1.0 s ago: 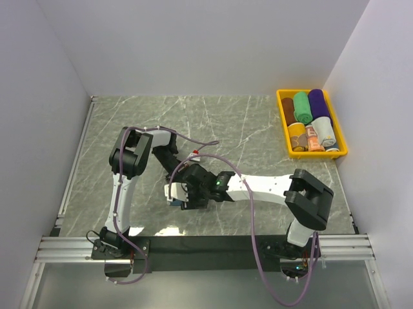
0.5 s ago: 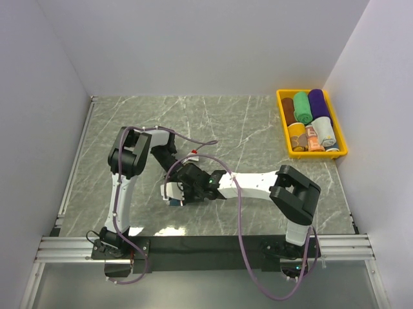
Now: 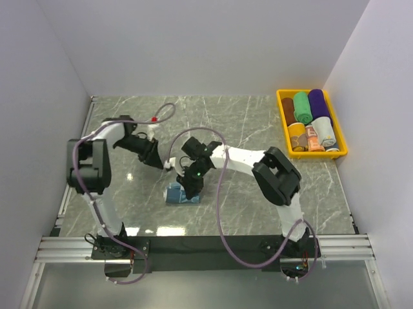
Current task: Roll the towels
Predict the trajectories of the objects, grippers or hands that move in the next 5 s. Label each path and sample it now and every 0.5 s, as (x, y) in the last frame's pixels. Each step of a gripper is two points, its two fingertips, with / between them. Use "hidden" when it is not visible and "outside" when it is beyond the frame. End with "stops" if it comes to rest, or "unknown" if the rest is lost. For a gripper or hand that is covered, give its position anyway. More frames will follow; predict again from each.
blue patterned towel: (182, 194) (183, 201) (187, 202) (191, 200) (194, 199) (194, 197) (193, 198) (192, 200) (189, 199) (191, 191) (229, 160)
robot's left gripper: (163, 166)/(165, 168) (162, 182)/(165, 190) (180, 195)/(179, 207) (186, 198)/(186, 200) (189, 196)/(189, 197) (189, 194)/(189, 195) (188, 195)/(188, 195) (187, 196)/(187, 196) (183, 195)/(183, 195) (158, 175)/(161, 176) (149, 138)/(159, 148)
robot's right gripper: (188, 198)/(188, 197) (190, 203)/(190, 203) (191, 204)/(191, 205) (203, 192)/(206, 192) (246, 156)/(251, 152) (227, 193)/(229, 183) (195, 206)/(196, 189) (193, 205)/(193, 191) (190, 203)/(190, 193) (189, 198)/(190, 191) (228, 162)/(233, 158)

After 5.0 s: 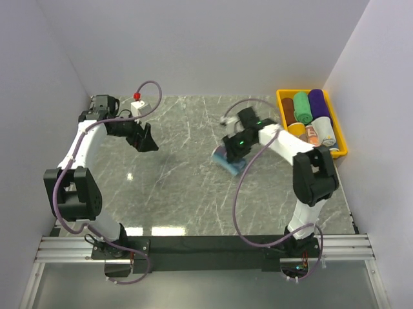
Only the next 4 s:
blue patterned towel: (228, 160) (294, 119) (309, 129) (310, 134) (310, 132) stops
robot's left gripper: (149, 138)/(159, 148) (160, 140)/(170, 149) (157, 139)/(168, 148) (158, 140)/(168, 149) (158, 141)/(168, 149) (158, 141)/(168, 149) (158, 139)/(168, 147) (143, 127)/(159, 134) (137, 161)/(154, 168)
robot's right gripper: (228, 162)/(234, 158) (296, 115)/(304, 114) (306, 130)/(314, 130) (309, 136)/(316, 137) (308, 133)/(315, 134) (305, 133)/(317, 135) (306, 128)/(323, 130) (283, 123)/(302, 120) (254, 176)/(269, 168)

